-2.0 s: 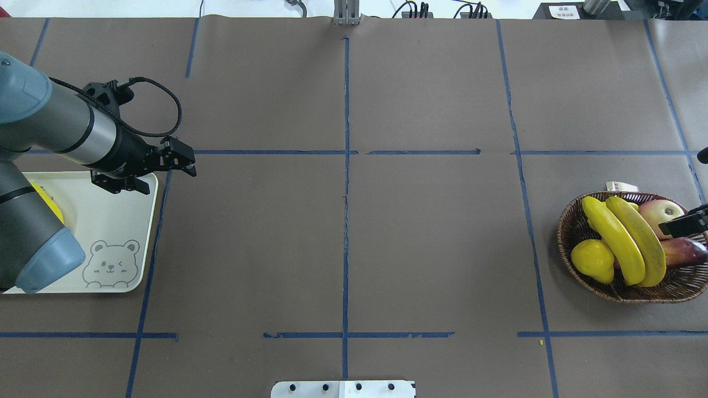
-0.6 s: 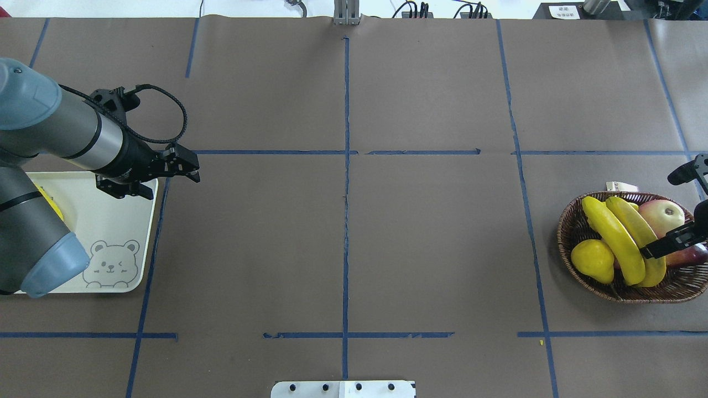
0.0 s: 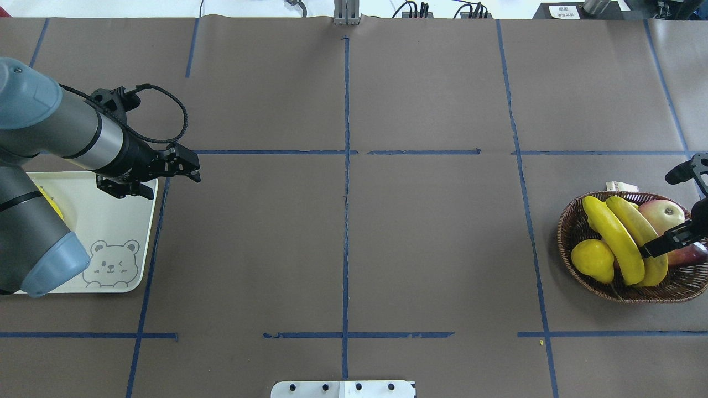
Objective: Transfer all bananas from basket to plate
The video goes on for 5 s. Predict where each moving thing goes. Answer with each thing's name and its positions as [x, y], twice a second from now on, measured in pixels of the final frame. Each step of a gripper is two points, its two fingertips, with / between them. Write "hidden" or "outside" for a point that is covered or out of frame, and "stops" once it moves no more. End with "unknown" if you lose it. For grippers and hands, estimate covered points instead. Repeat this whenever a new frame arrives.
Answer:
dark yellow banana: [643, 240] [652, 242] [654, 245] [654, 245] [654, 245] [654, 245] [655, 245] [656, 245] [657, 246] [663, 247] [673, 230]
robot's right gripper: [643, 252]/[674, 237] [644, 252]/[673, 239] [644, 253]/[672, 239] [650, 257]/[678, 244] [650, 261]/[675, 250] [650, 262]/[671, 253] [652, 264]/[673, 255] [654, 264]/[673, 256] [655, 263]/[670, 256] [662, 263]/[675, 257] [683, 259]/[697, 254]

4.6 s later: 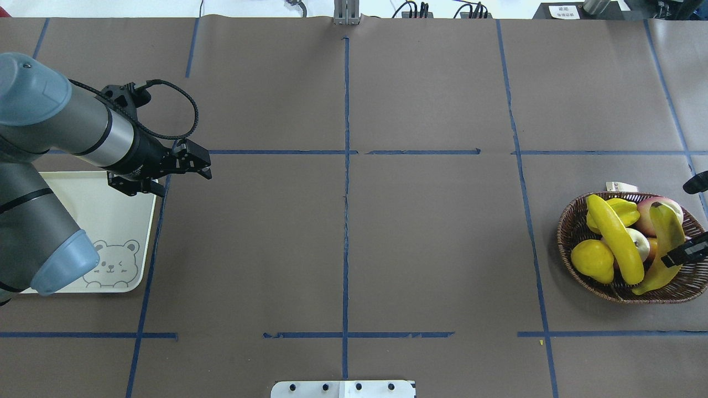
dark yellow banana: [665, 248] [676, 225] [687, 202] [698, 179] [602, 144] [498, 160] [436, 186] [413, 204] [390, 221] [373, 235] [371, 238]
robot's left gripper: [165, 191]/[208, 175] [165, 191]/[208, 175] [166, 191]/[209, 175] [176, 188]/[218, 170] [195, 180]/[235, 162] [221, 165]/[254, 143] [239, 167]/[267, 143] [283, 180]/[310, 150] [327, 203]/[354, 170] [351, 211]/[378, 178] [358, 207]/[385, 173]
robot's right gripper: [665, 262]/[679, 257] [692, 257]/[705, 251] outside [705, 193]/outside [595, 162]/[608, 161] [489, 180]/[504, 181] [417, 214]/[434, 216] [387, 241]/[405, 243] [378, 249]/[397, 251] [371, 254]/[391, 255] [368, 258]/[387, 259]

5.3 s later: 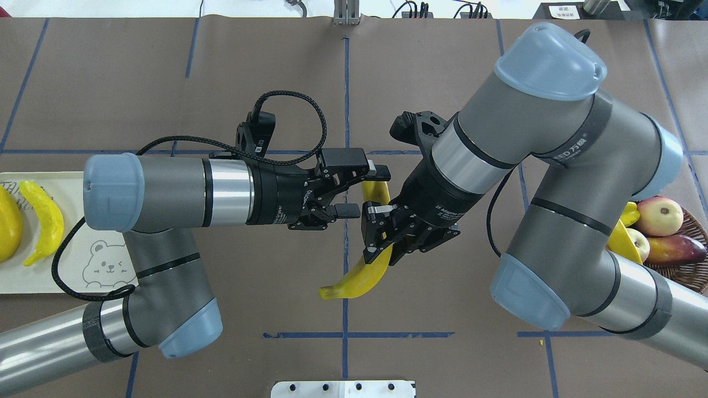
dark yellow banana: [371, 240] [370, 241] [370, 243] [381, 253] [385, 256] [350, 238] [306, 215] [233, 199] [122, 223] [60, 220] [61, 215]
robot's left gripper: [360, 208]/[387, 174] [362, 213]/[390, 180] [372, 216]/[394, 190] [375, 213]/[391, 194] [375, 210]/[387, 196] [371, 207]/[383, 193] [340, 183]/[352, 169] [225, 168]/[236, 156] [116, 191]/[128, 184] [65, 191]/[75, 184] [61, 183]/[72, 176]
robot's right gripper: [368, 259]/[387, 260] [367, 260]/[386, 261] [367, 262]/[386, 263] [367, 262]/[390, 264] [359, 258]/[412, 262] [365, 260]/[419, 263] [385, 236]/[439, 241] [440, 168]/[490, 181] [492, 150]/[540, 160] [516, 148]/[562, 155] [517, 147]/[564, 154]

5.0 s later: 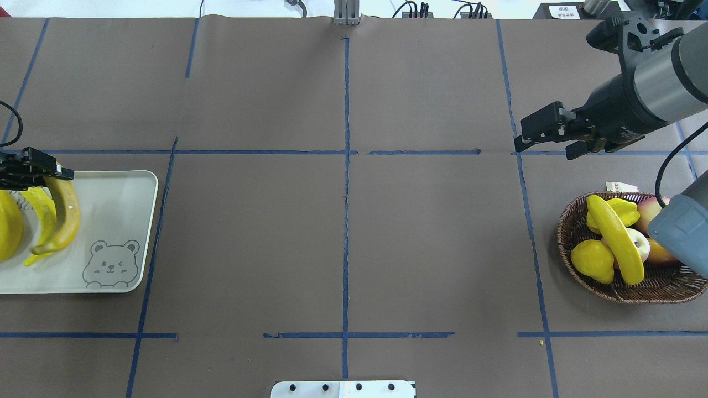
dark yellow banana: [61, 214] [94, 205] stops
bright yellow banana: [618, 237] [618, 237] [618, 237] [618, 237] [618, 237] [618, 237] [619, 237] [622, 237] [641, 223] [659, 200] [572, 164]
robot's left gripper: [61, 183]/[72, 176] [50, 186]/[74, 173] [52, 163]/[73, 144] [62, 139]/[82, 113] [63, 139]/[82, 112] [64, 140]/[83, 113] [65, 140]/[84, 114] [65, 140]/[84, 114] [65, 140]/[85, 114] [70, 135]/[90, 109] [101, 121]/[120, 91]
robot's right gripper: [517, 147]/[564, 154] [522, 147]/[569, 154] [557, 168]/[603, 168] [616, 210]/[658, 204] [621, 244]/[663, 230] [610, 260]/[651, 244] [610, 261]/[647, 247] [620, 258]/[637, 251] [642, 244]/[660, 238] [655, 218]/[672, 213] [570, 170]/[585, 171]

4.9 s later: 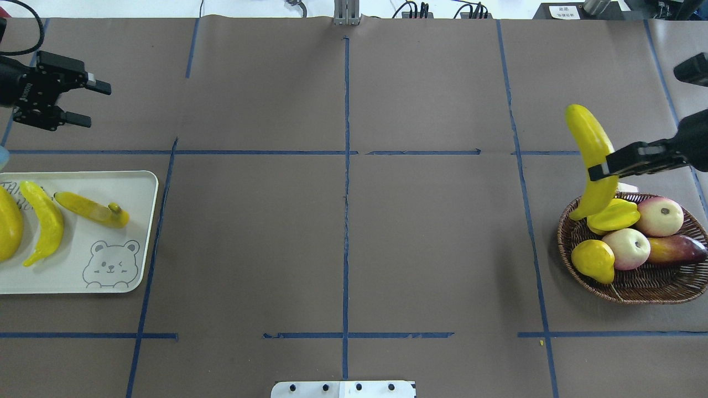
bright yellow banana: [596, 164] [471, 165] [408, 188] [355, 215] [333, 219] [332, 218] [335, 221] [323, 219] [261, 199] [145, 180] [66, 193]
robot's left gripper: [92, 122]/[111, 93] [157, 125]/[176, 92] [253, 127]/[269, 83] [298, 150]/[316, 105] [316, 185]/[336, 143] [328, 204]/[349, 163] [335, 202]/[351, 173] [335, 200]/[344, 183] [280, 172]/[290, 156] [153, 163]/[163, 151] [61, 179]/[71, 169]
robot's right gripper: [591, 177]/[606, 177] [465, 173]/[482, 176] [364, 212]/[384, 215] [324, 243]/[345, 245] [320, 239]/[341, 240] [320, 237]/[341, 238] [318, 236]/[339, 238] [306, 228]/[353, 237] [332, 210]/[381, 222] [388, 190]/[432, 205] [418, 174]/[461, 191]

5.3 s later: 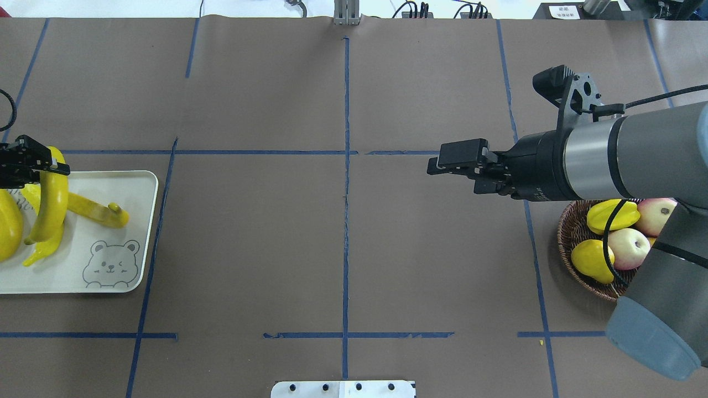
bright yellow banana: [51, 197] [64, 220] [76, 244] [77, 252] stops
robot's left gripper: [58, 180]/[68, 171] [79, 191]/[90, 183] [69, 202]/[94, 186] [45, 185]/[71, 166] outside/[12, 118] outside outside outside outside outside outside
robot's right gripper: [430, 168]/[472, 186] [444, 160]/[486, 179] [462, 150]/[503, 169] [525, 136]/[570, 142] [618, 118]/[663, 111] outside outside outside outside outside outside

